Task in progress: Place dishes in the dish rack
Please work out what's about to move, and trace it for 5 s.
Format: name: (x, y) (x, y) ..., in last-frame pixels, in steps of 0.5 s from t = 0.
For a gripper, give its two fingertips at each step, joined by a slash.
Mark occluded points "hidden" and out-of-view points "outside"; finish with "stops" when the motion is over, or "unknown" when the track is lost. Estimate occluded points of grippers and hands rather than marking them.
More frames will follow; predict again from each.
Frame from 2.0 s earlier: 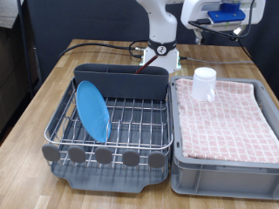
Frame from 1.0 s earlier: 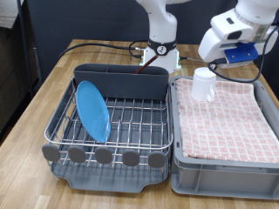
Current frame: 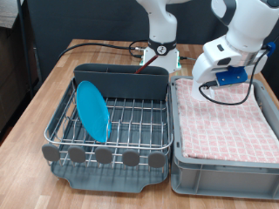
white mug: (204, 84) (204, 84) (204, 84) (204, 84) (204, 84) (204, 84) (203, 78) (201, 71) (200, 65) (197, 69) (191, 77)
gripper: (207, 87)/(231, 83) (203, 90)/(227, 86) (201, 92)/(226, 88) (201, 94)/(226, 90) (199, 95)/(224, 92) (207, 95)/(216, 94) (212, 92)/(214, 92) (213, 81)/(216, 80) (204, 72)/(207, 71) (202, 74)/(204, 74) (190, 84)/(193, 85)

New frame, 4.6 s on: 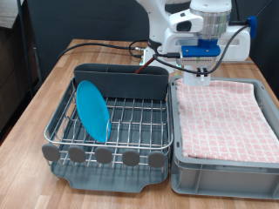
white mug: (197, 70) (190, 78) (182, 87) (178, 94) (176, 105) (170, 119) (164, 128) (160, 137) (159, 145) (158, 153) (157, 160)
gripper: (199, 76)/(202, 76) (188, 87)/(191, 87) (184, 94)/(187, 94) (180, 100)/(184, 100) (178, 112)/(181, 112) (171, 127)/(175, 127) (165, 135)/(168, 135) (161, 143)/(164, 143) (157, 155)/(161, 155) (156, 159)/(160, 159) (155, 166)/(162, 166)

